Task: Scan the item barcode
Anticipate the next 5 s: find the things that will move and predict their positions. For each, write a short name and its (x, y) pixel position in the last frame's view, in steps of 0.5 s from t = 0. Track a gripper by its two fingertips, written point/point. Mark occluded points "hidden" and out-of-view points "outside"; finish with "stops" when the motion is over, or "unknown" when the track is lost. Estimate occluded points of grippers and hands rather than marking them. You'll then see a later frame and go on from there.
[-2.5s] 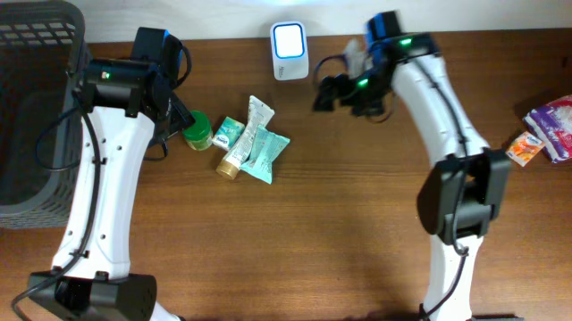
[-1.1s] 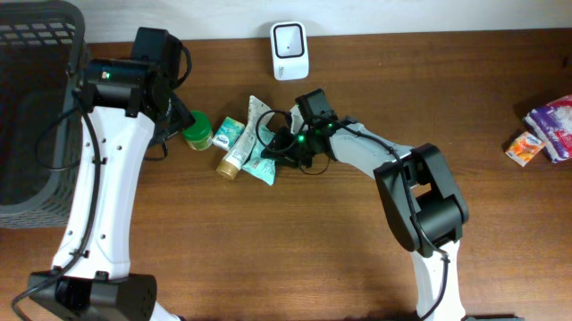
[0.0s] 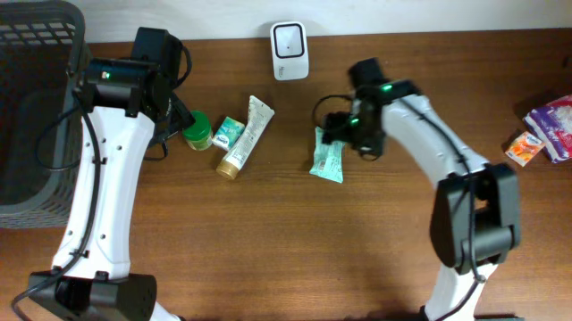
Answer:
teal wipes packet: (328, 155) (328, 155) (328, 155) (311, 127) (294, 95) (290, 79) (305, 87) (333, 107) (335, 126) (315, 139) (343, 139)
robot's right gripper: (325, 139)/(358, 147) (333, 148)/(349, 157) (330, 151)/(336, 156) (331, 156)/(331, 156) (294, 79)/(294, 79) (293, 77)/(293, 77) (296, 79)/(296, 79) (338, 90)/(338, 90) (349, 131)/(351, 130) (303, 145)/(315, 137) (343, 130)/(357, 127)

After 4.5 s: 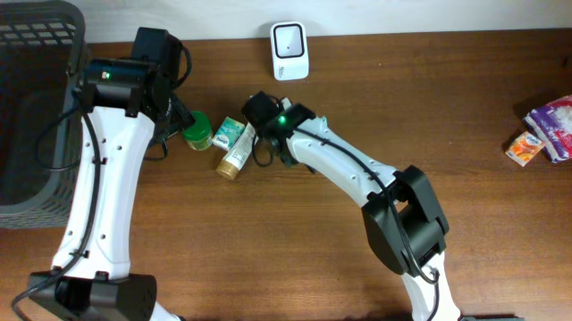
teal wipes packet: (315, 139) (343, 139) (338, 137) (331, 133) (339, 138) (354, 145) (358, 146) (333, 105) (308, 65) (355, 62) (472, 103)
robot's right gripper: (303, 145)/(315, 137) (343, 130)/(357, 127) (329, 140)/(345, 131) (333, 144)/(342, 140) (328, 140)/(332, 141) (375, 124)/(389, 131) (348, 141)/(363, 139) (331, 68)/(332, 68) (287, 36)/(288, 36) (321, 37)/(322, 37) (500, 102)/(512, 105)

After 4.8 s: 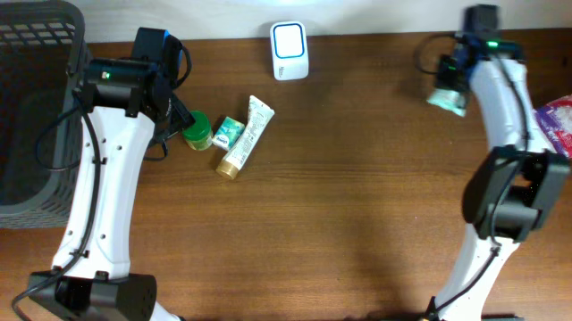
teal wipes packet: (450, 94) (505, 116) stops
white tube with gold cap: (246, 137) (246, 137) (246, 137) (259, 143) (272, 149) (287, 143) (328, 152) (329, 153) (313, 118) (297, 83) (281, 47)
robot's right gripper: (455, 81)/(455, 81) (479, 96)/(509, 106) (303, 102)/(331, 104) (231, 121)/(266, 126) (262, 145)/(273, 147) (287, 135)/(287, 135) (341, 142)/(348, 147) (323, 144)/(342, 142) (330, 150)/(335, 149) (307, 107)/(307, 107) (279, 45)/(280, 45)

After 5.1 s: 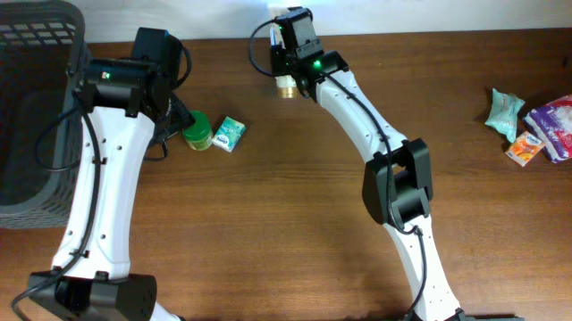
teal wipes packet: (505, 113) (501, 109) (498, 105) stops
white tube with gold cap: (284, 51) (368, 84) (451, 117) (507, 140) hidden (509, 144) stops
small teal tissue pack: (229, 134) (229, 134) (229, 134) (229, 134) (229, 134) (232, 135) (241, 139) (253, 143) (256, 145) (275, 136) (316, 116)
robot's right gripper: (285, 50)/(285, 50) (374, 55)/(374, 55) (526, 100)/(527, 100) (513, 111)/(520, 114) (312, 73)/(344, 77) (225, 120)/(253, 124) (243, 139)/(243, 139) (276, 144)/(292, 144) (258, 139)/(273, 141) (266, 142)/(266, 142) (334, 112)/(334, 112)

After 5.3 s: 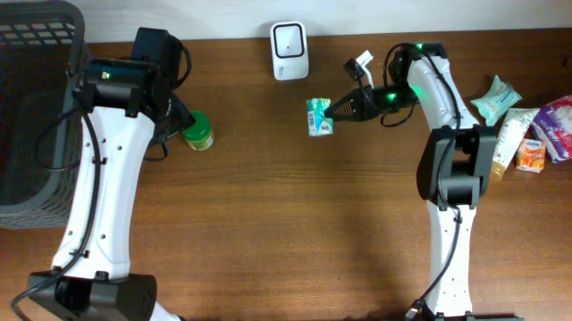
small teal tissue pack: (319, 117) (314, 95) (309, 95) (309, 95) (308, 101) (331, 111) (349, 96) hidden hidden hidden (485, 128)
robot's right gripper: (326, 113)/(326, 113) (318, 91)/(318, 91) (317, 90)/(317, 90) (317, 90)/(317, 90) (316, 96)/(316, 96) (335, 101)/(335, 101) (348, 74)/(348, 74) (304, 36)/(304, 36) (325, 27)/(325, 27) (496, 90)/(496, 90) (457, 82)/(493, 89)

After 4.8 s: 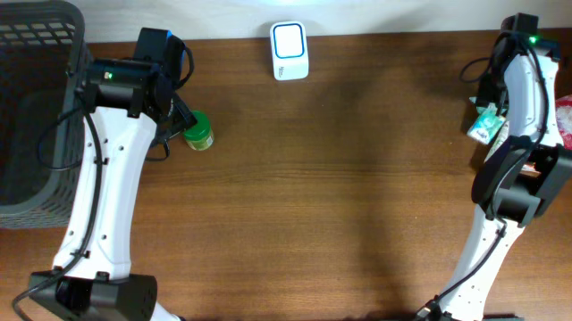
small teal tissue pack: (486, 126) (483, 131) (481, 135) stops
jar with green lid: (198, 130) (198, 130) (198, 130) (198, 130) (198, 130) (200, 130) (238, 130) (305, 130) stops
robot's left gripper: (125, 154)/(171, 127) (125, 154)/(170, 127) (125, 154)/(170, 127) (157, 108)/(203, 92) (171, 112)/(211, 103) (183, 133)/(213, 127) (227, 108)/(251, 110) (289, 119)/(320, 133) (252, 54)/(296, 66) (159, 85)/(201, 75) (159, 85)/(201, 75)
robot's right gripper: (487, 103)/(517, 105) (344, 64)/(380, 69) (420, 78)/(464, 85) (426, 78)/(470, 86) (426, 78)/(470, 86) (426, 78)/(470, 85) (426, 78)/(470, 85) (426, 78)/(470, 85) (426, 78)/(470, 86) (405, 83)/(445, 94) (283, 104)/(322, 112)

